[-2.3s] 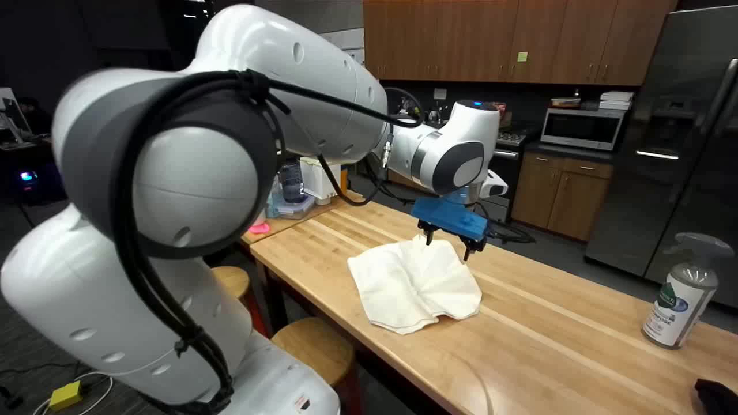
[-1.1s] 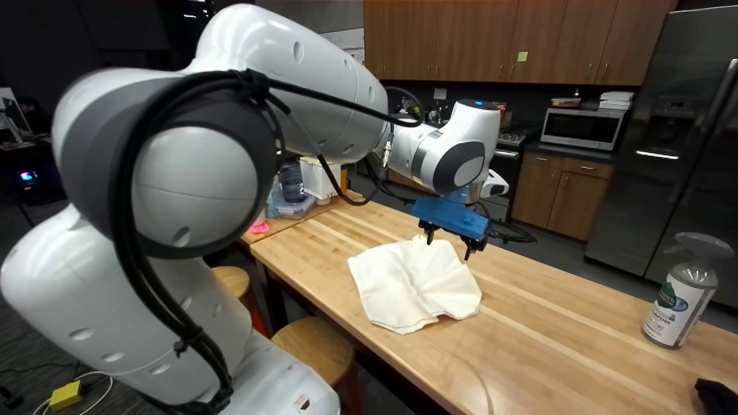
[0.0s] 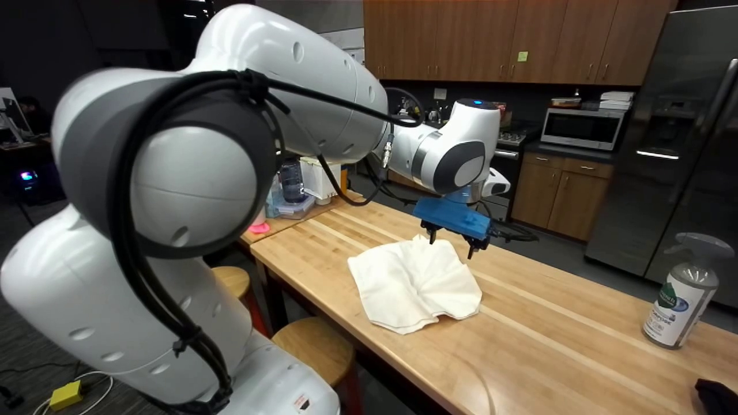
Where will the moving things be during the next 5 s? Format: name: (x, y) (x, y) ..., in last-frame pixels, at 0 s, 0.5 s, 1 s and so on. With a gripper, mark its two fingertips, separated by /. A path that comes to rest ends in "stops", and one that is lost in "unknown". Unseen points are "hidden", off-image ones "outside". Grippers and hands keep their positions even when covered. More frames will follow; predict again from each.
gripper: (470, 257)/(435, 244) (512, 226)/(473, 222) (498, 226)/(463, 219) (467, 252)/(438, 242) (436, 250)/(409, 238) (427, 261)/(402, 249) (429, 260)/(403, 248) (421, 260)/(394, 250) (421, 265)/(393, 257) (427, 282)/(398, 280) (442, 267)/(414, 271)

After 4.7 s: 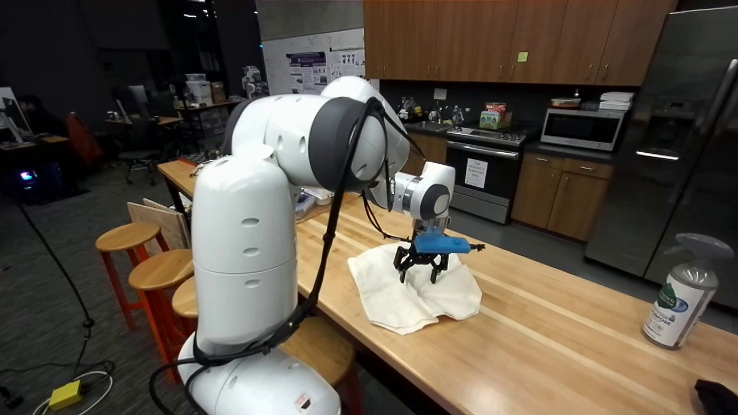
gripper: (432, 282)/(403, 282) (443, 258)/(416, 263) (433, 258)/(405, 261) (426, 242)/(399, 242) (395, 245)/(370, 238) (397, 262)/(370, 255) (412, 271)/(382, 270) (417, 272)/(389, 272) (420, 269)/(392, 270) (421, 271)/(392, 271) (416, 274)/(388, 271)

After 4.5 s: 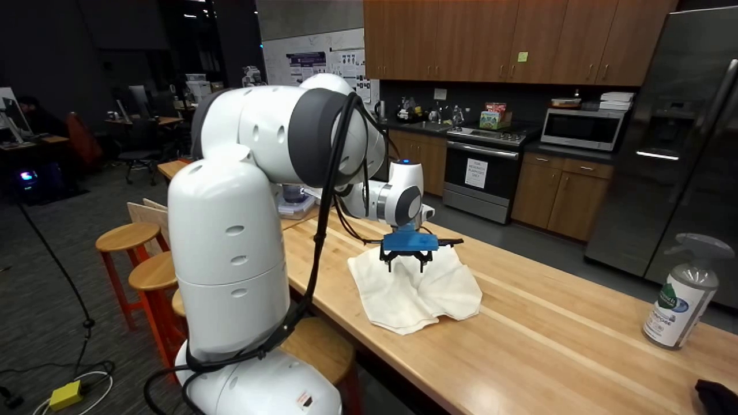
white cloth: (414, 284) (414, 284) (414, 284) (414, 284) (418, 281) (427, 273) (435, 267) (439, 261) (444, 258) stops
gripper: (420, 271)/(392, 271) (416, 274)/(388, 272) (410, 278)/(394, 277) (404, 278)/(402, 278) (405, 275)/(404, 275) (420, 255)/(419, 255) (431, 241)/(430, 241) (438, 234)/(437, 234) (444, 227)/(442, 227) (451, 225)/(450, 225) (452, 225)/(451, 225)

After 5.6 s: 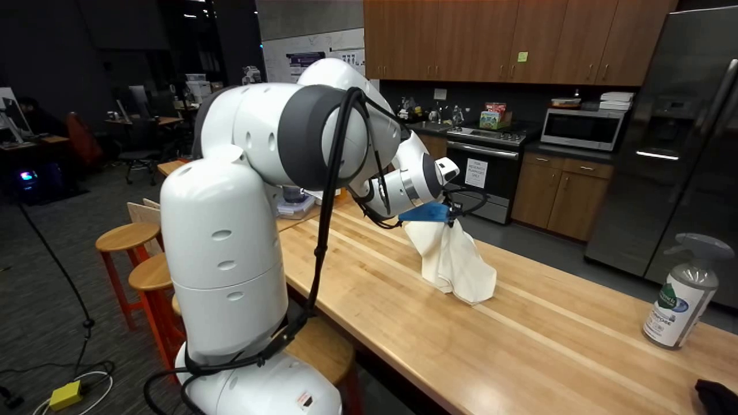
white cloth: (450, 256) (450, 256) (450, 256) (450, 256) (450, 256) (450, 256) (450, 256) (450, 256) (449, 257) (438, 264) (430, 267)
gripper: (452, 225)/(450, 225) (452, 225)/(450, 225) (452, 225)/(450, 225) (452, 225)/(450, 225) (452, 225)/(450, 225) (452, 225)/(450, 225) (452, 225)/(450, 225) (452, 225)/(450, 225) (452, 225)/(450, 225) (439, 240)/(437, 239) (412, 248)/(411, 247)

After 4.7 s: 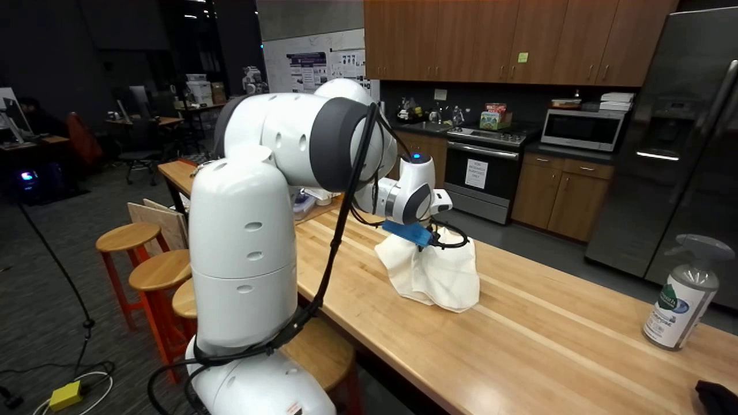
white cloth: (430, 269) (429, 265) (428, 262) (426, 264) (404, 281) (365, 296) (360, 302) (391, 301) (411, 294) (427, 285) (443, 276)
gripper: (421, 249)/(420, 248) (416, 243)/(415, 242) (425, 237)/(425, 236) (431, 236)/(430, 235) (406, 258)/(406, 256) (351, 276)/(351, 274) (349, 281)/(349, 279) (379, 271)/(379, 270) (395, 259)/(394, 258) (409, 269)/(408, 268) (436, 246)/(435, 246)

